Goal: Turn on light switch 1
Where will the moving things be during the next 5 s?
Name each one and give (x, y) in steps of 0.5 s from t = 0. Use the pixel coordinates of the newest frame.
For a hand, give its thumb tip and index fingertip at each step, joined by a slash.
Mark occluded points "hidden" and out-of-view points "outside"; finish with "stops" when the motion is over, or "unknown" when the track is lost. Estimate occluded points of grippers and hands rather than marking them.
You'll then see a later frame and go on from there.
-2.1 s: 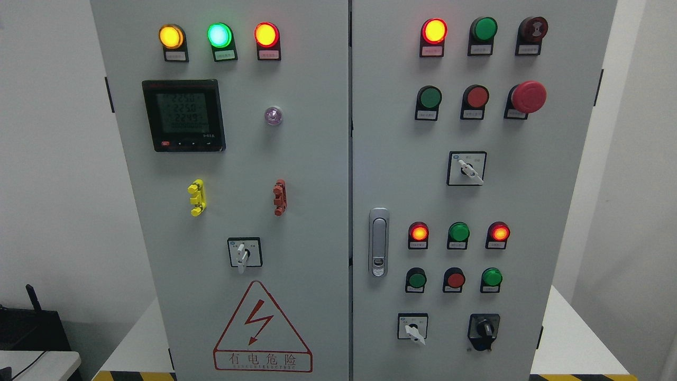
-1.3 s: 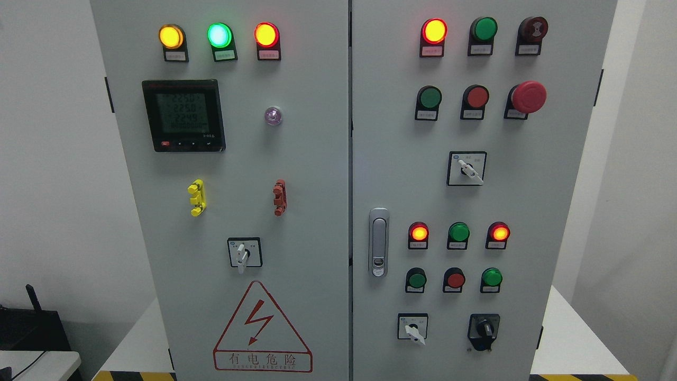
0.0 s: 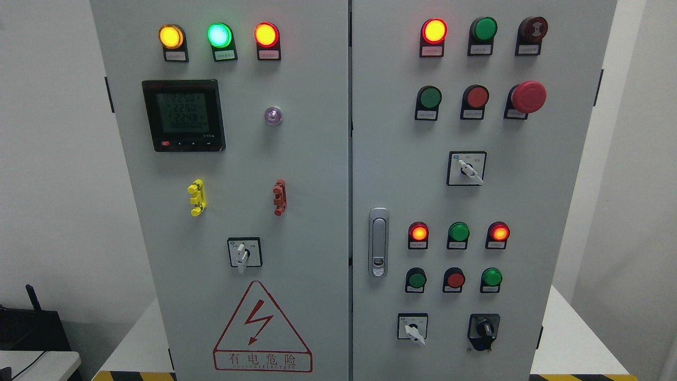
dark grey robot hand: outside outside outside outside outside outside outside outside (137, 371)/(137, 355) (163, 354)/(160, 348) (195, 336)/(186, 337)

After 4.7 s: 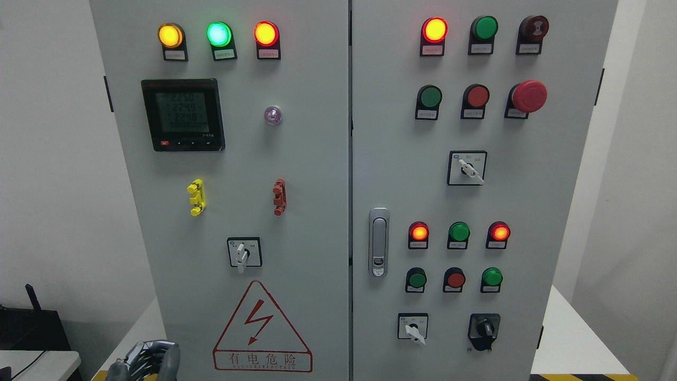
dark grey robot hand: (173, 345)/(166, 344) (210, 329)/(200, 332) (223, 306)/(213, 313) (234, 288)/(222, 298) (242, 275)/(229, 287) (244, 263)/(231, 277) (244, 254)/(231, 269) (245, 252)/(232, 265) stops

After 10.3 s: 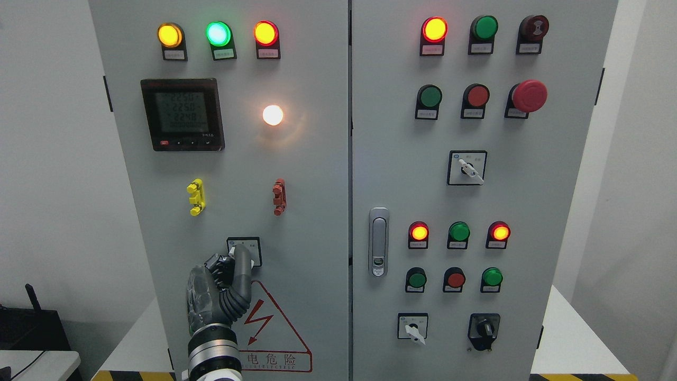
dark grey robot hand: (240, 244)/(231, 257) (245, 244)/(231, 256) (250, 244)/(231, 256) (252, 245)/(229, 260) (254, 247)/(228, 265) (252, 253)/(224, 271) (228, 289)/(209, 300) (174, 363)/(181, 358) outside outside outside

